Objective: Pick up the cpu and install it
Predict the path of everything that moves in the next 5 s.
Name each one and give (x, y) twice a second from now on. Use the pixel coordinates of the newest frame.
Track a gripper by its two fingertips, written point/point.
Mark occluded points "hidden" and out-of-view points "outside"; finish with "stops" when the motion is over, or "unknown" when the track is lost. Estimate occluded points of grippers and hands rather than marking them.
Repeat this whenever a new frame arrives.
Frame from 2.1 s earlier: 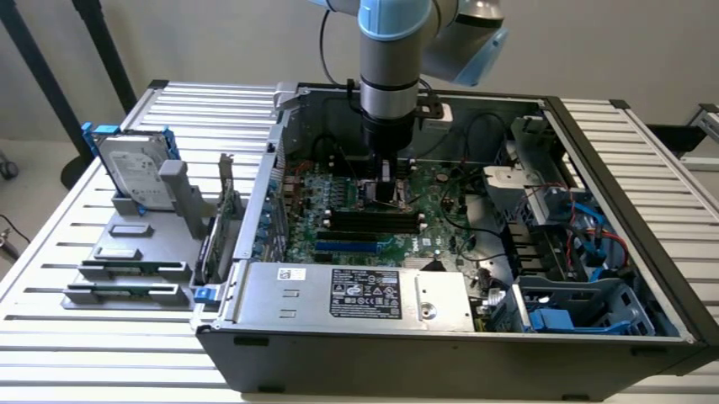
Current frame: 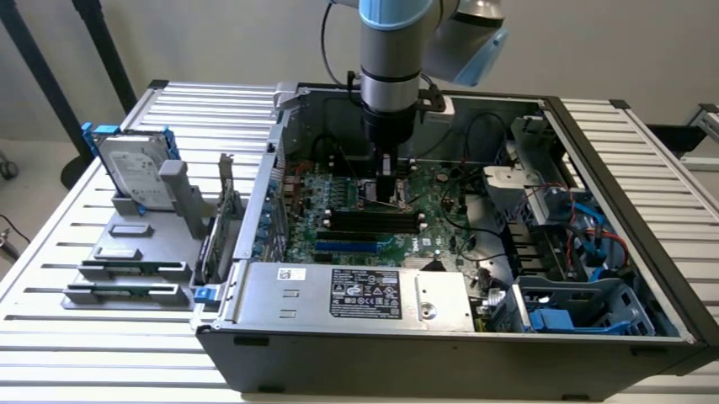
gripper: (384, 204)/(383, 182) (383, 201)/(383, 179) (381, 199)/(380, 179) (376, 194)/(376, 184) (368, 189)/(368, 187) (359, 188)/(359, 188) (358, 188)/(358, 187) (358, 188)/(358, 187) (358, 188)/(358, 187) (359, 188)/(359, 187) (372, 184)/(372, 184)

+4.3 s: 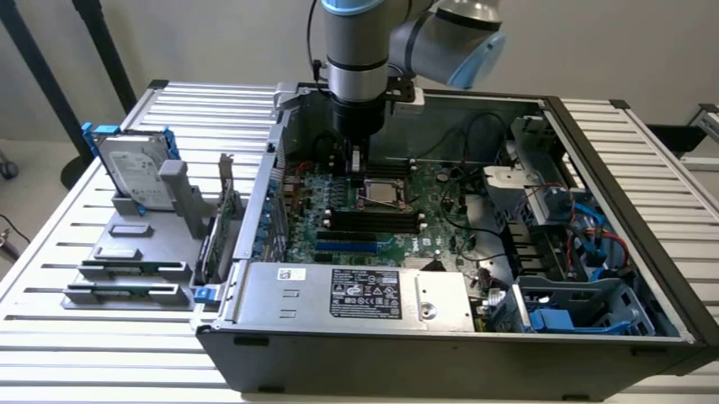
gripper: (358, 188)/(358, 187) (366, 186)/(366, 186) (380, 180)/(380, 180) (395, 173)/(395, 173) (410, 166)/(410, 166) (424, 163)/(424, 162) (438, 162)/(438, 162) (451, 164)/(451, 163) (451, 168)/(451, 168) (450, 173)/(450, 172) (449, 178)/(449, 177)

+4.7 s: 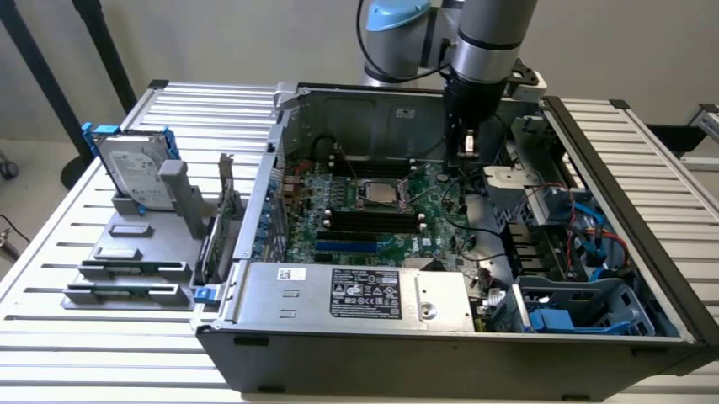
metal CPU socket retention frame: (418, 184) (418, 184) (418, 184) (418, 184) (417, 183) (415, 182) (414, 181) (411, 180) (409, 179) stops
gripper: (449, 175)/(449, 174) (448, 180)/(448, 179) (445, 181)/(445, 181) (440, 181)/(440, 181) (436, 181)/(436, 181) (434, 182)/(434, 181) (430, 182)/(430, 181) (426, 181)/(426, 181) (421, 181)/(421, 181) (416, 181)/(416, 181) (411, 181)/(411, 181)

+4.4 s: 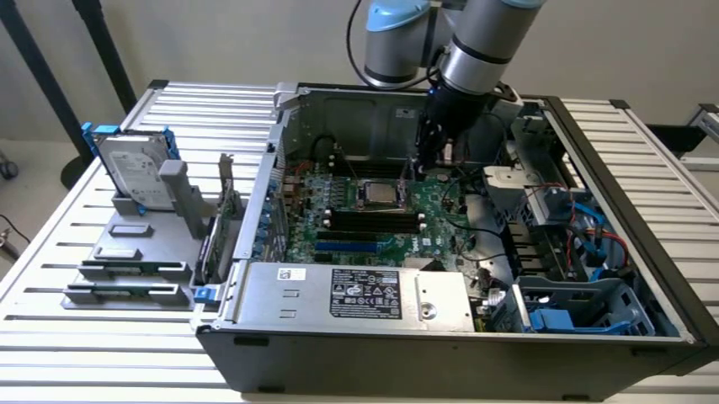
metal CPU socket retention frame: (407, 178) (404, 178) (401, 178) (399, 178) (395, 180) (389, 183) (384, 185) (382, 189) stops
gripper: (417, 181)/(417, 181) (412, 181)/(412, 181) (407, 181)/(407, 181) (401, 181)/(401, 181) (395, 182)/(395, 181) (387, 183)/(387, 182) (373, 184)/(373, 184) (366, 187)/(366, 187) (364, 189)/(364, 189) stops

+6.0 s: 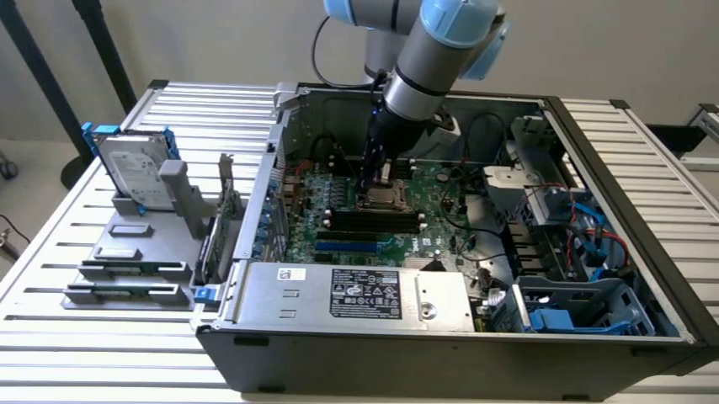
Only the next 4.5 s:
gripper: (361, 195)/(361, 194) (361, 195)/(361, 195) (361, 195)/(361, 195) (360, 194)/(360, 194) (355, 193)/(355, 192) (347, 191)/(347, 191) (341, 189)/(341, 189) stops

